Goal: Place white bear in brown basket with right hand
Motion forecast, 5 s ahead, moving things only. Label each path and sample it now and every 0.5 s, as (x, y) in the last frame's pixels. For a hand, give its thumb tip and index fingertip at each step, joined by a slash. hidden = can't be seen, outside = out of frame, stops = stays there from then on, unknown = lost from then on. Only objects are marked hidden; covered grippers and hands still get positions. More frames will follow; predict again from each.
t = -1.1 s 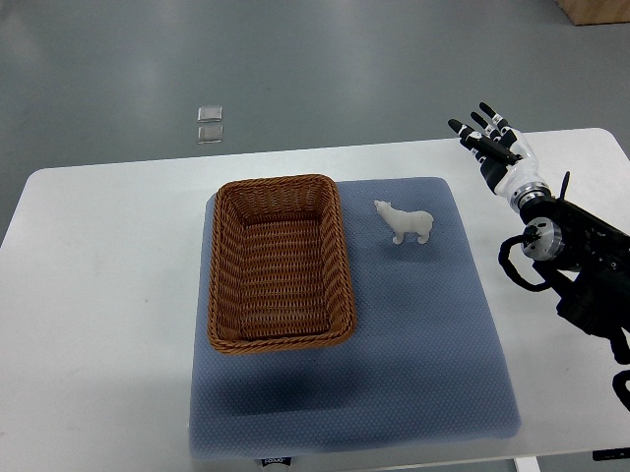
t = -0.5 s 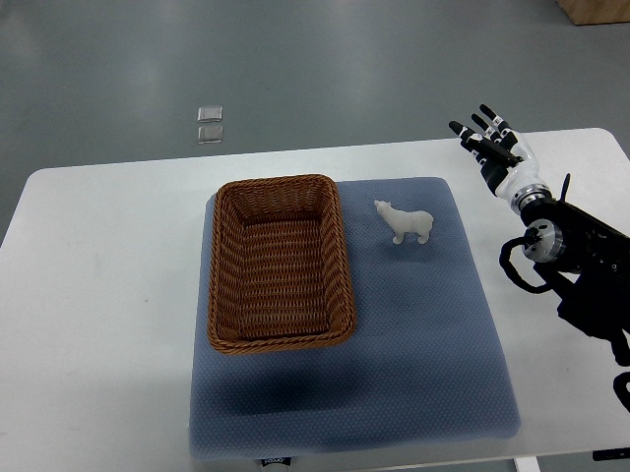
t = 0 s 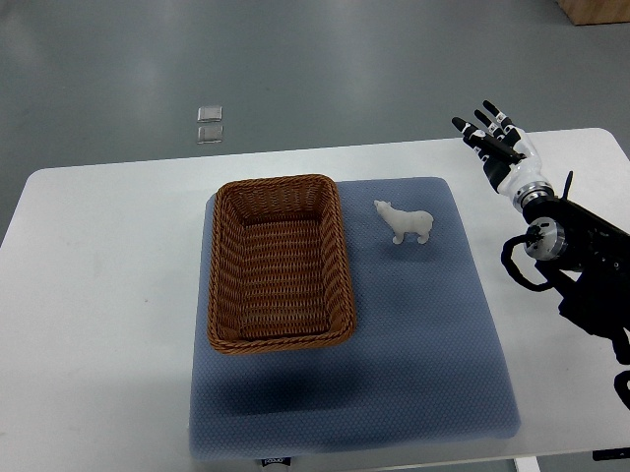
white toy bear: (406, 221) (406, 221) (406, 221) (406, 221) (406, 221) (404, 219) (401, 213) (398, 208) (360, 206) (308, 221) (283, 278)
right robot hand: (454, 121)/(485, 102) (454, 117)/(484, 97) (456, 113)/(483, 91) (439, 132)/(458, 93) (417, 194)/(410, 139) (410, 237)/(381, 181) (413, 228)/(391, 182) (416, 219)/(402, 183) (377, 207)/(361, 182) (322, 204)/(296, 185) (299, 229)/(262, 202)

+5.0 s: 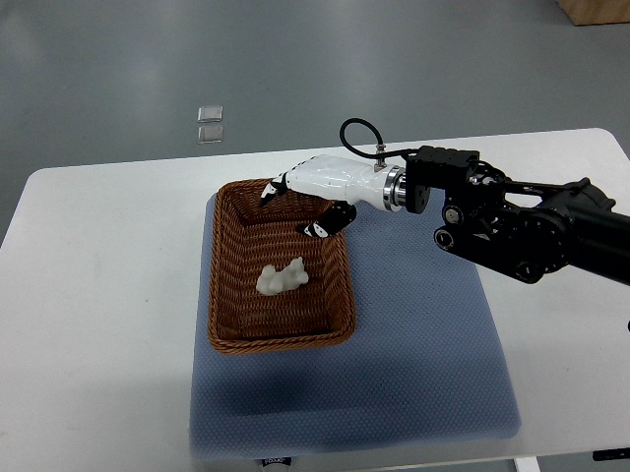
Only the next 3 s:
white toy bear: (282, 277) (297, 309) stops
right robot hand: (299, 229)/(262, 203) (320, 215)/(262, 152) (369, 142)/(381, 83) (413, 126)/(447, 89) (431, 121)/(462, 102) (432, 134)/(461, 116) (449, 124)/(487, 99)

